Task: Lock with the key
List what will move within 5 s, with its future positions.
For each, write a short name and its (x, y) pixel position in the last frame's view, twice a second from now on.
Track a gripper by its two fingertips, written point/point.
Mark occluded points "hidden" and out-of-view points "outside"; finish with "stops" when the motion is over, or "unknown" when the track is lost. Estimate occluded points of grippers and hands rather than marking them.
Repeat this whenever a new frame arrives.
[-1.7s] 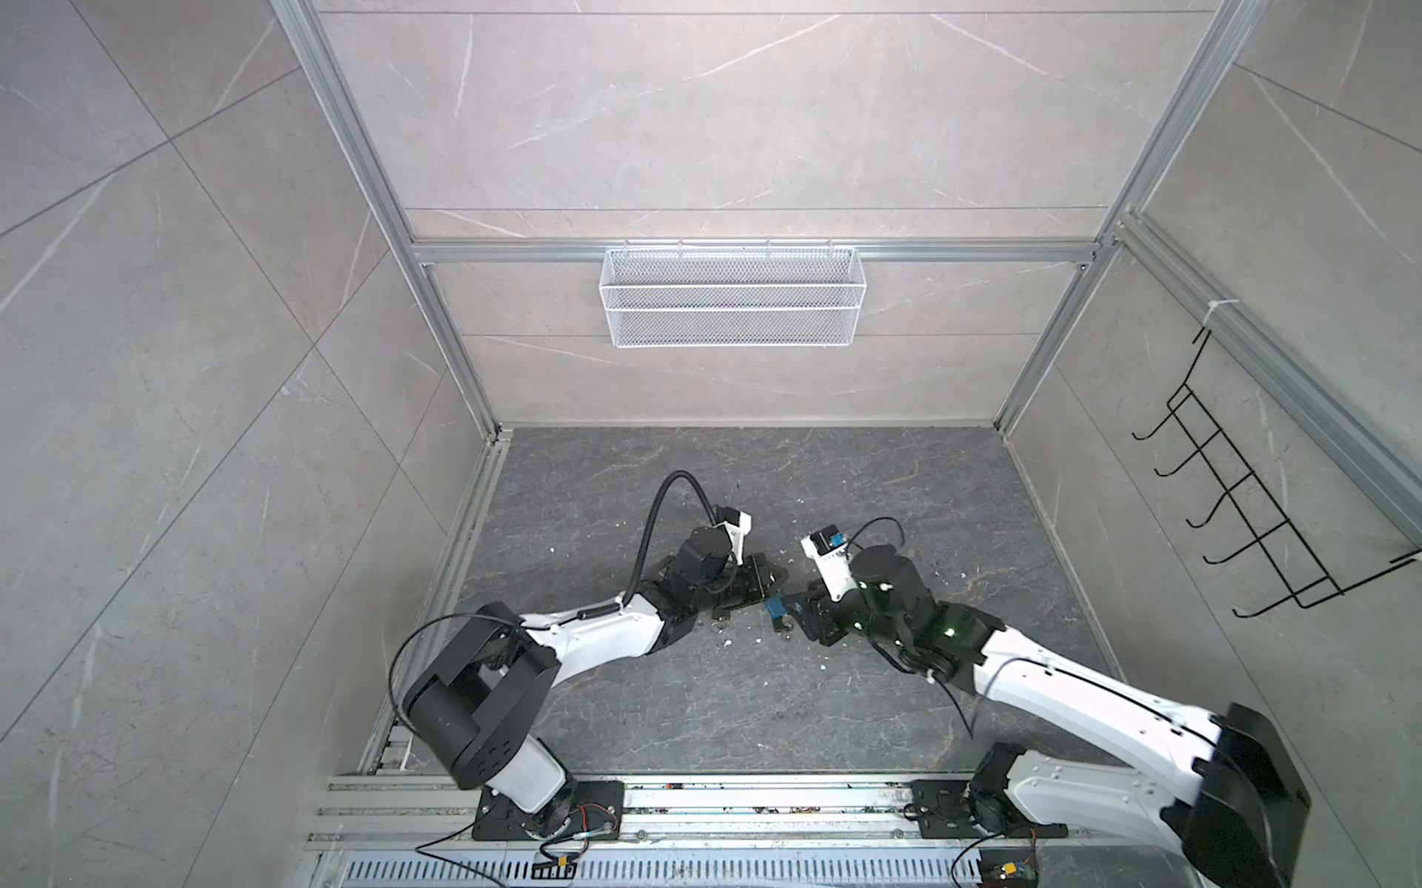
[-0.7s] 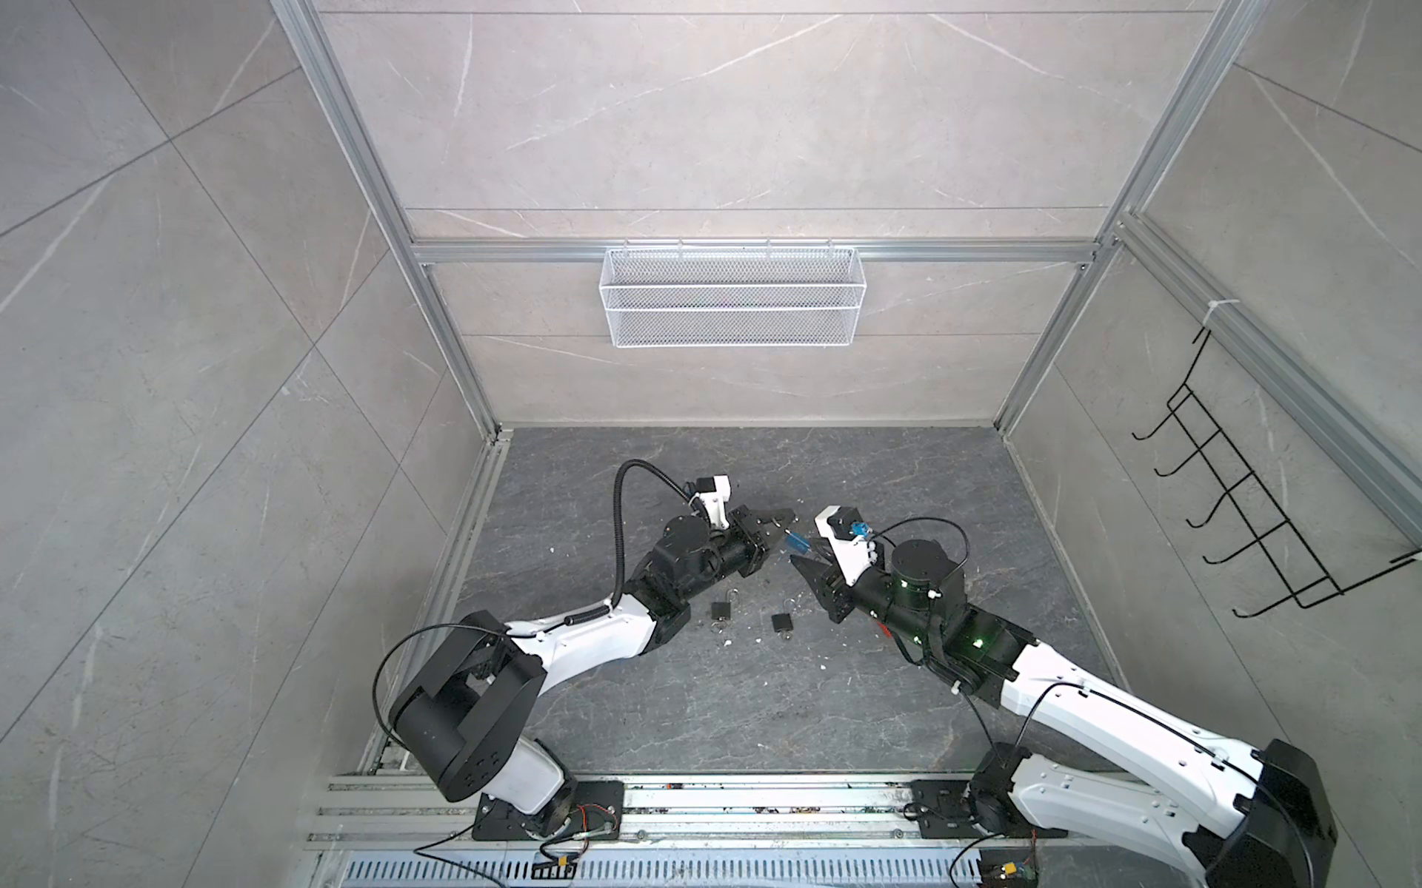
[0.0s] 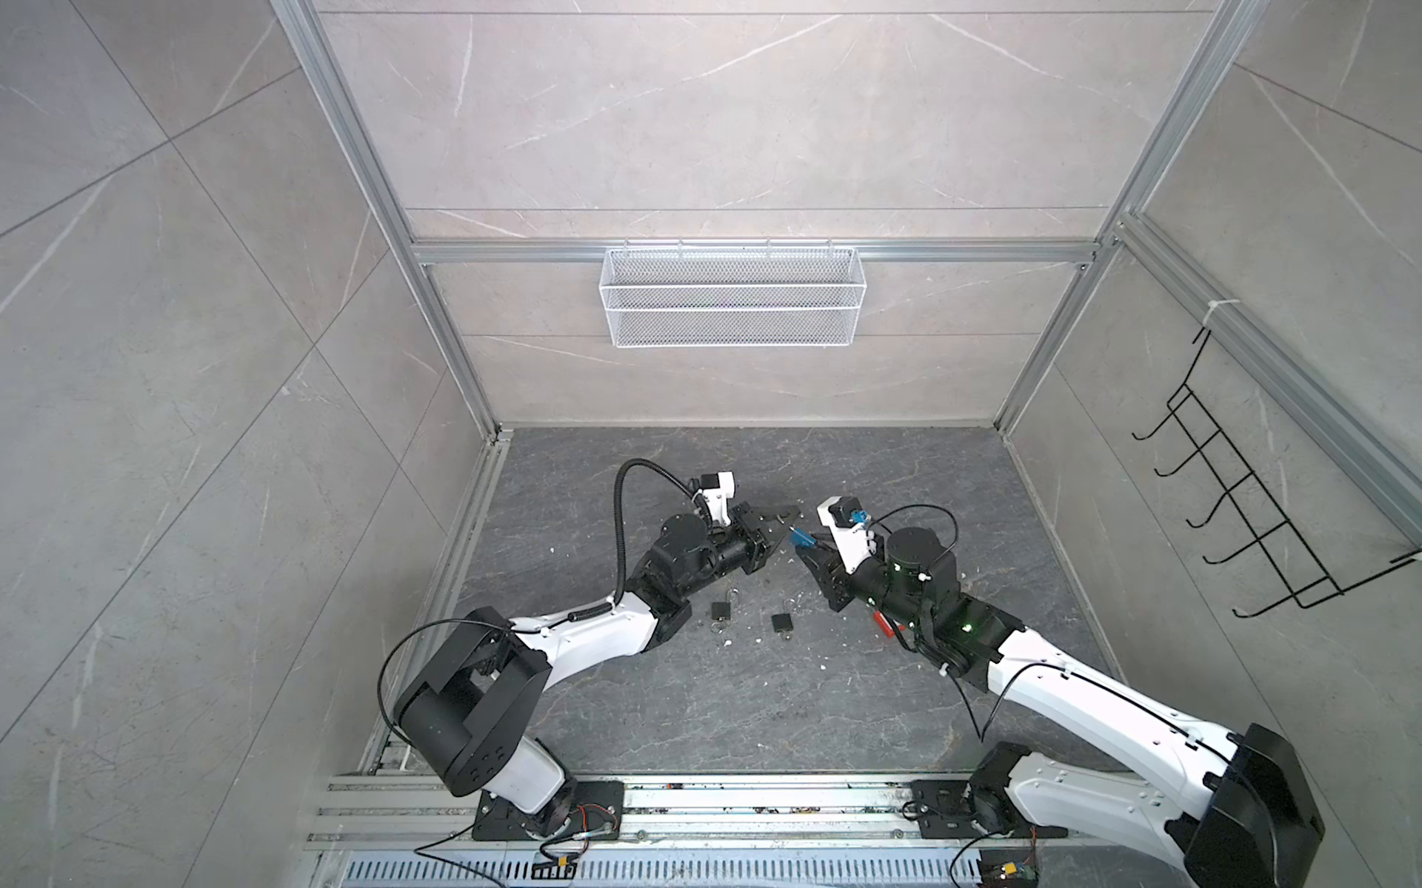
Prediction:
blue padlock: (800, 537) (800, 536) (803, 535) (812, 535) (815, 553) (807, 561) (802, 559) (789, 564) stops
left gripper: (787, 522)/(784, 528) (792, 515)/(789, 528) (784, 509)/(779, 528) (755, 505)/(750, 526) (738, 525)/(730, 549) (743, 543)/(734, 560) (764, 553)/(760, 562) (773, 546)/(771, 555) (773, 544)/(771, 553) (767, 545)/(765, 554) (761, 546)/(759, 555)

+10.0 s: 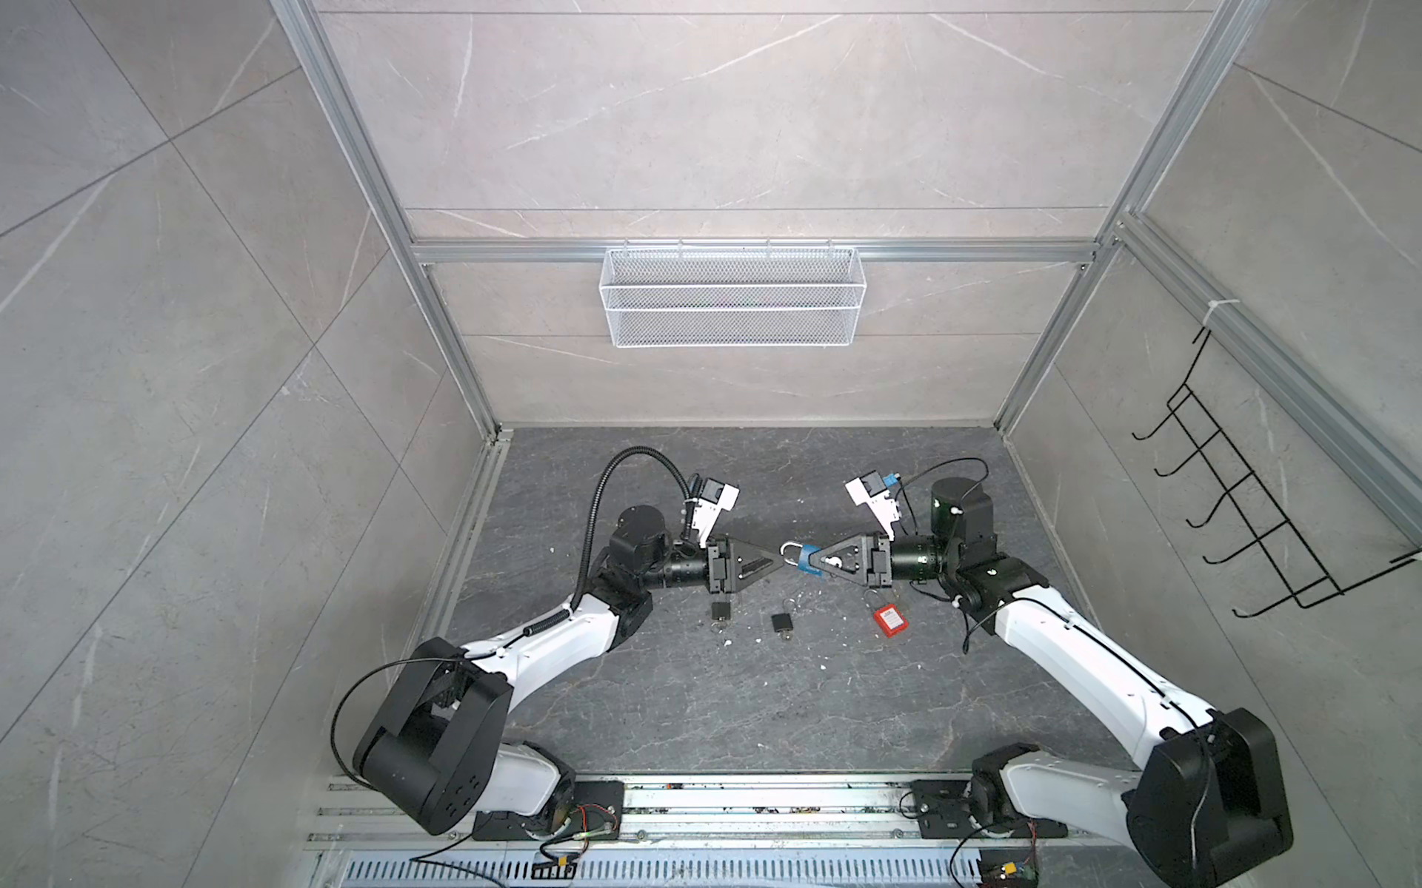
small silver key: (829, 562) (823, 564) (820, 566) (820, 564) (822, 560) (822, 556) (820, 556) (818, 557) (818, 555) (818, 553) (804, 546)

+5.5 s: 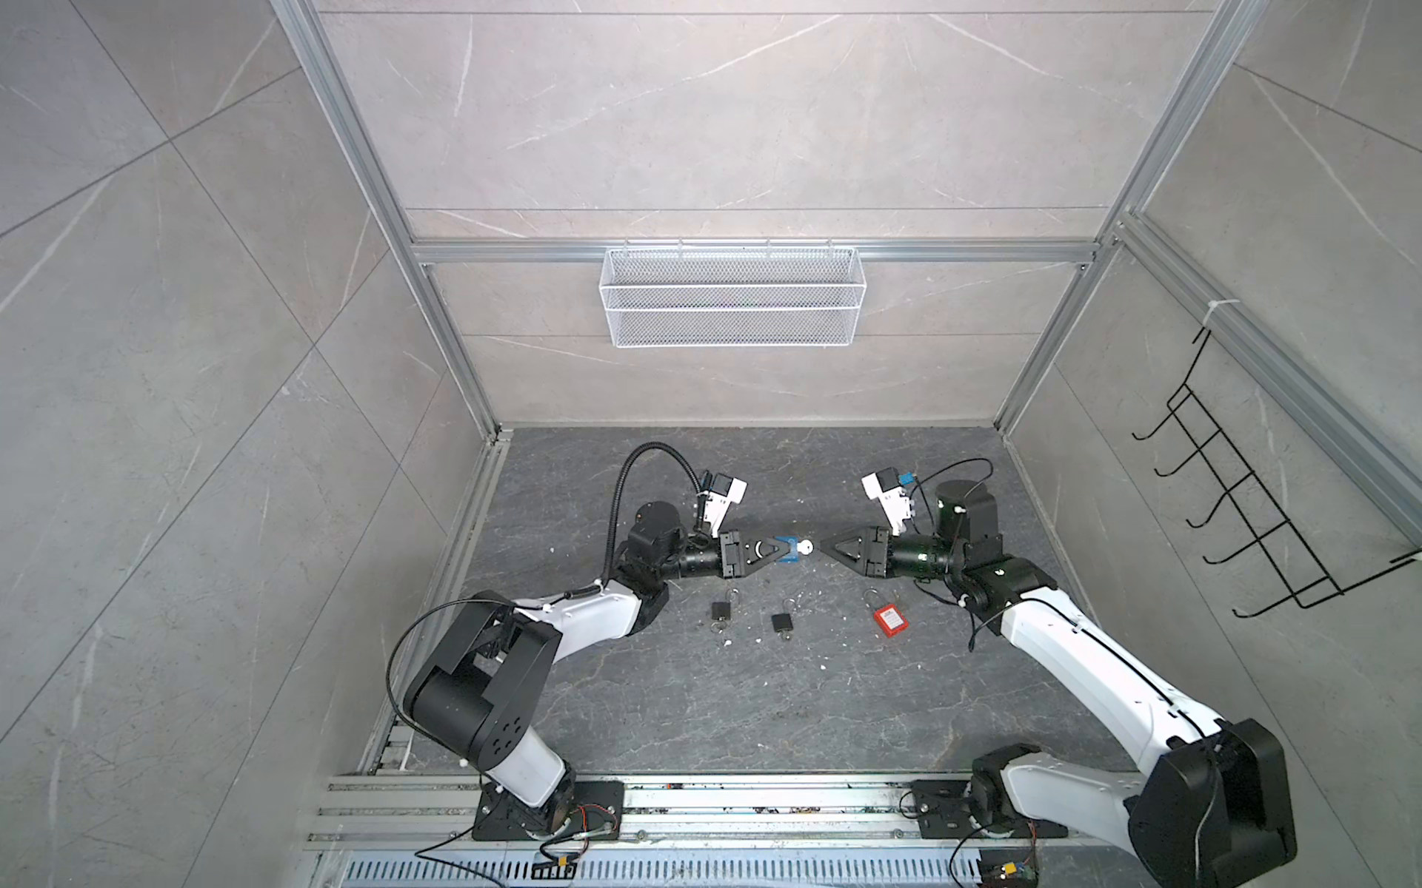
blue padlock: (787, 548) (788, 547) (792, 548) (793, 548) (793, 549) (791, 550) (780, 549) (778, 562) (788, 579) (821, 600) (844, 613)
small silver key: (804, 546) (804, 544) (807, 545) (809, 547) (811, 549) (812, 550) (816, 546) (827, 549) (845, 567) hidden hidden
left gripper: (789, 544)/(787, 553) (790, 542)/(788, 551) (792, 544)/(790, 552) (793, 546)/(791, 553) (793, 546)/(791, 553) (790, 546)/(788, 555) (777, 546)/(774, 555) (775, 558)/(773, 568) (787, 573)/(783, 584) (823, 592)/(817, 602) (847, 602)/(838, 610)
right gripper: (822, 544)/(822, 555) (815, 539)/(815, 548) (810, 540)/(810, 548) (807, 543)/(807, 549) (809, 546)/(809, 553) (811, 546)/(811, 553) (820, 544)/(820, 551) (831, 548)/(831, 555) (846, 565)/(846, 572) (858, 579)/(858, 586) (861, 591)/(861, 598)

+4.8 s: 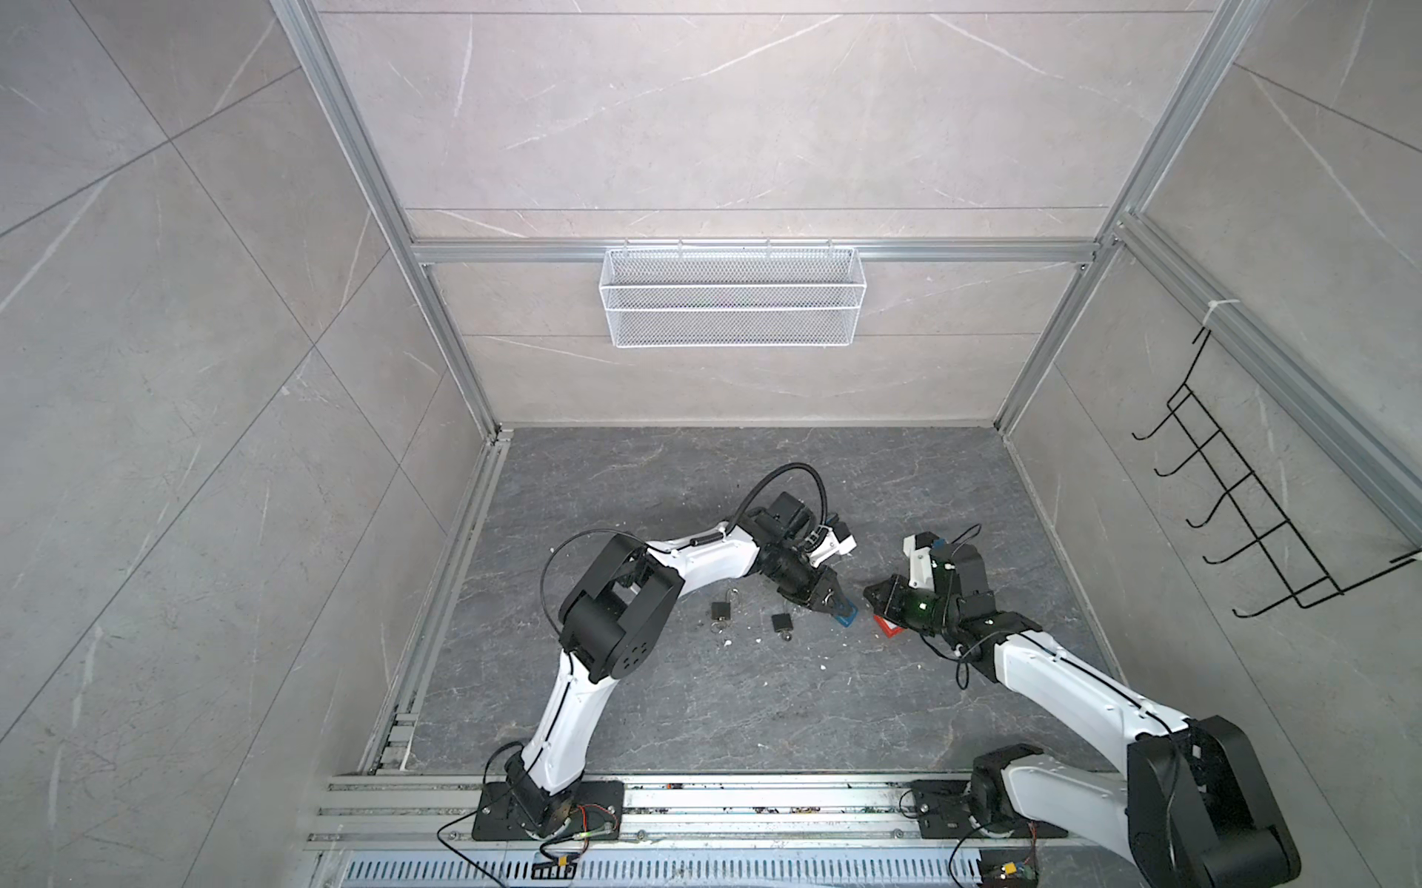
left gripper: (847, 602)/(838, 610) (849, 604)/(838, 610) (851, 606)/(839, 609) (851, 600)/(837, 602) (841, 570)/(828, 578) (832, 539)/(819, 554) (791, 550)/(781, 566) (769, 555)/(758, 574) (760, 560)/(748, 581) (762, 567)/(749, 587) (761, 573)/(748, 591)
right gripper: (862, 588)/(862, 595) (859, 597)/(859, 604) (856, 606)/(856, 613) (854, 612)/(854, 619) (857, 612)/(857, 619) (860, 611)/(860, 619) (825, 587)/(825, 598) (803, 582)/(803, 595) (795, 574)/(795, 589) stops

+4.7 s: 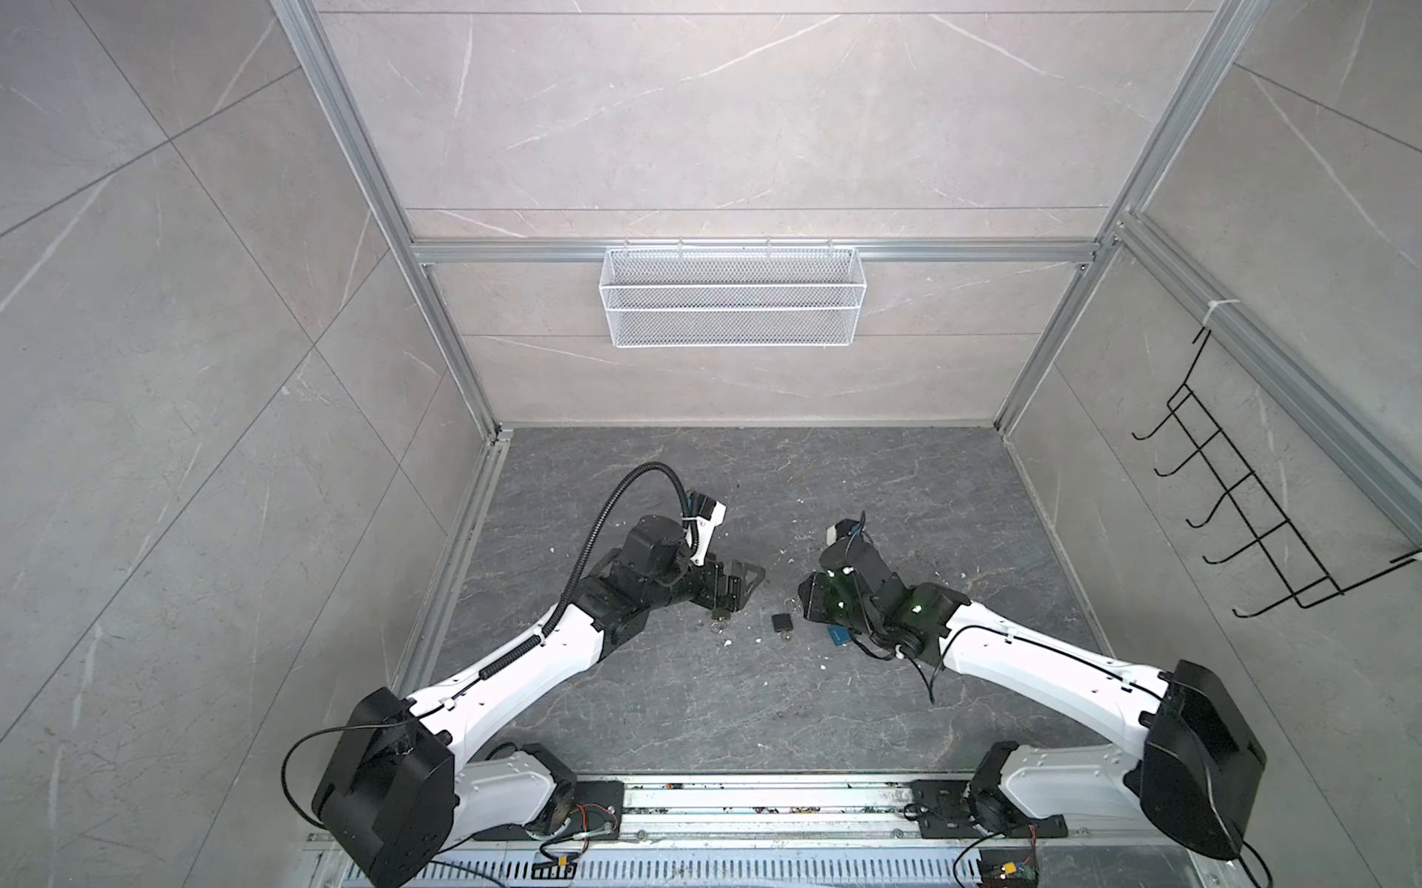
left gripper: (764, 571)/(751, 588) (760, 574)/(746, 593) (755, 578)/(742, 598) (749, 583)/(738, 603) (751, 590)/(740, 610) (749, 591)/(738, 612) (746, 592)/(735, 614) (745, 591)/(735, 611) (744, 591)/(735, 608) (749, 587)/(744, 602) (752, 586)/(748, 602)
right gripper: (800, 584)/(802, 599) (786, 578)/(788, 596) (778, 583)/(781, 604) (776, 598)/(778, 620) (766, 615)/(772, 637) (762, 619)/(769, 639) (761, 619)/(769, 638) (762, 613)/(769, 629) (764, 606)/(769, 620) (748, 603)/(748, 614) (742, 603)/(740, 614)

